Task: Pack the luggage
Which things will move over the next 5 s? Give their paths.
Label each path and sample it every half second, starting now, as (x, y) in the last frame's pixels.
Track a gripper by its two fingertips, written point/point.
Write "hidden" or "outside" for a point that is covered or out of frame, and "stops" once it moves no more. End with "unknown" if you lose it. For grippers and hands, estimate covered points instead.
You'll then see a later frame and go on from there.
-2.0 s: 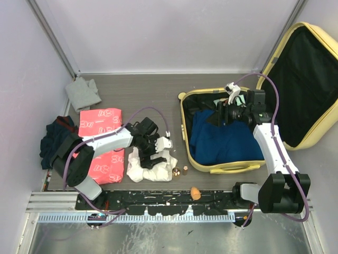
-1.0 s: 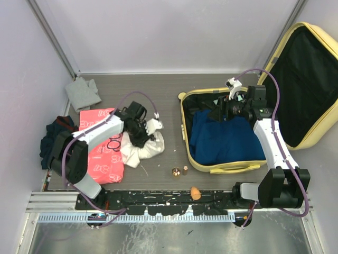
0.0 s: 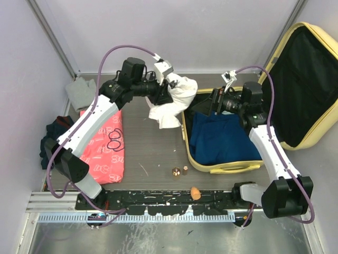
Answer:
white cloth: (172, 101) (175, 111) (189, 109) (210, 99) (215, 101) (202, 105) (206, 107) (207, 108) (208, 110) stops
pink patterned bag: (100, 146) (100, 146) (100, 146) (100, 146) (100, 146) (100, 146) (100, 146) (100, 146) (100, 146) (114, 140) (130, 141)
robot's left gripper: (171, 96)/(173, 100) (181, 109)/(183, 112) (180, 114)/(182, 117) (152, 94)/(163, 104) (139, 96)/(152, 105) (135, 101)/(149, 109) (130, 105)/(144, 113) (117, 109)/(133, 114) (99, 127)/(115, 127) (115, 129)/(128, 130) (147, 136)/(149, 146)
robot's right gripper: (193, 107)/(201, 104) (184, 101)/(190, 96) (183, 103)/(184, 102) (223, 81)/(225, 82) (218, 92)/(221, 92) (207, 95)/(209, 96) (217, 98)/(223, 103) (222, 90)/(230, 92) (213, 108)/(220, 109) (217, 98)/(228, 98) (215, 90)/(228, 88)

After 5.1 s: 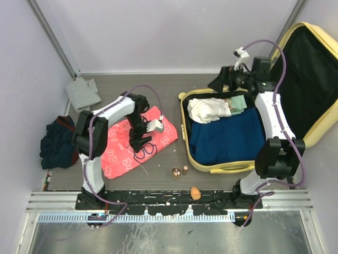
pink patterned bag: (135, 142) (134, 137) (134, 132) (134, 129) (134, 129) (134, 129) (134, 127) (141, 119) (171, 118) (201, 118) (228, 118)
robot's left gripper: (139, 142)/(138, 152) (116, 145)/(121, 155) (111, 140)/(113, 145) (97, 126)/(110, 130) (90, 137)/(104, 133) (100, 136)/(111, 133) (112, 134)/(112, 134) (116, 119)/(117, 118) (153, 109)/(153, 110) (204, 120)/(205, 120) (195, 122)/(199, 124)
robot's right gripper: (207, 86)/(220, 83) (170, 109)/(181, 101) (164, 123)/(176, 117) (155, 120)/(169, 118) (158, 125)/(174, 124) (152, 123)/(165, 122) (151, 122)/(152, 122) (154, 105)/(155, 105) (198, 93)/(199, 93) (252, 98)/(254, 98) (246, 107)/(249, 107)

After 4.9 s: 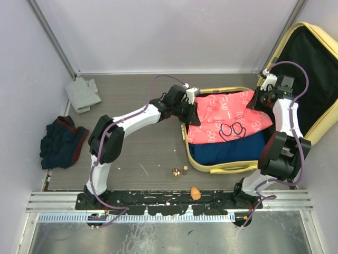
folded grey cloth: (83, 94) (83, 94) (83, 94) (83, 94) (83, 94) (91, 100) (112, 113) (125, 119) (125, 119) (130, 121) (143, 112)
robot's left gripper: (197, 123)/(199, 123) (177, 104)/(191, 110) (137, 94)/(151, 97) (110, 98)/(125, 99) (94, 97)/(108, 95) (99, 103)/(109, 101) (130, 129)/(139, 129) (114, 111)/(130, 111) (109, 119)/(123, 117) (124, 124)/(127, 123) (135, 116)/(136, 116)
robot's right gripper: (247, 107)/(249, 107) (247, 92)/(265, 90) (199, 98)/(205, 92) (188, 113)/(191, 111) (185, 109)/(194, 103) (193, 91)/(208, 85) (191, 94)/(203, 90) (176, 103)/(188, 101) (173, 108)/(185, 106) (175, 110)/(187, 109) (190, 105)/(203, 105)

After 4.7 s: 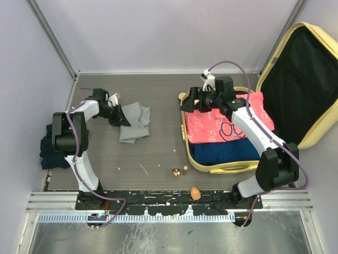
folded grey cloth: (134, 122) (150, 103) (207, 105) (207, 111) (207, 117) stops
frosted bottle with gold cap: (176, 173) (176, 173) (176, 173) (176, 173) (176, 173) (176, 173) (176, 173) (176, 173) (176, 173) (174, 173) (166, 173)
robot's left gripper: (129, 126)/(130, 125) (146, 105)/(147, 104) (200, 106)/(201, 106) (199, 121)/(207, 119) (176, 109)/(191, 112) (159, 115)/(173, 123) (152, 133)/(162, 147) (160, 159)/(161, 178) (173, 165)/(173, 184) (176, 167)/(177, 178) (167, 168)/(168, 175)
robot's right gripper: (181, 108)/(193, 108) (196, 104)/(209, 104) (224, 95)/(238, 97) (226, 102)/(235, 102) (201, 111)/(206, 109) (192, 128)/(201, 123) (194, 123)/(205, 112) (202, 135)/(213, 119) (204, 140)/(215, 125) (205, 137)/(217, 124) (204, 135)/(217, 123)

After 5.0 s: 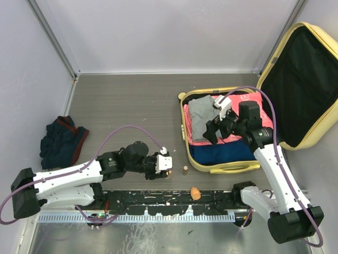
frosted bottle with gold cap: (166, 173) (191, 152) (200, 152) (206, 154) stops
orange makeup sponge: (195, 193) (195, 193) (195, 193) (195, 193) hidden hidden hidden hidden (199, 143) (197, 148) (195, 148)
robot's left gripper: (167, 167)/(167, 174) (193, 144)/(193, 152) (201, 147)/(202, 154) (204, 148)/(205, 165) (198, 165)/(191, 181) (198, 192)/(191, 199) (198, 190)/(192, 195) (192, 190)/(191, 191) (197, 144)/(196, 144) (194, 139)/(194, 150) (181, 155)/(179, 169)
robot's right gripper: (204, 135)/(217, 122) (211, 114)/(227, 108) (224, 104)/(240, 104) (224, 105)/(239, 105) (223, 105)/(237, 104) (219, 107)/(233, 108) stops

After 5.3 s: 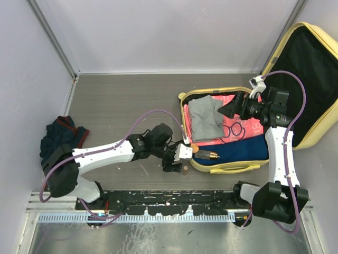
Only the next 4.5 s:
small beige cosmetic tube: (185, 170) (185, 170) (192, 163) (200, 154) (202, 154) (201, 157) stops
robot's left gripper: (183, 158)/(181, 172) (187, 167)/(185, 176) (186, 167)/(186, 170) (203, 145)/(203, 149) (203, 143)/(204, 149) (201, 129)/(205, 148) (186, 120)/(192, 138) (186, 115)/(193, 133) (185, 111)/(192, 128) (183, 109)/(191, 125)
robot's right gripper: (219, 110)/(231, 110) (219, 110)/(231, 111) (219, 108)/(232, 108) (224, 99)/(238, 96) (236, 85)/(256, 80) (263, 57)/(292, 50) (292, 50)/(322, 38) (311, 44)/(325, 37) (318, 41)/(324, 38) (318, 40)/(318, 39)

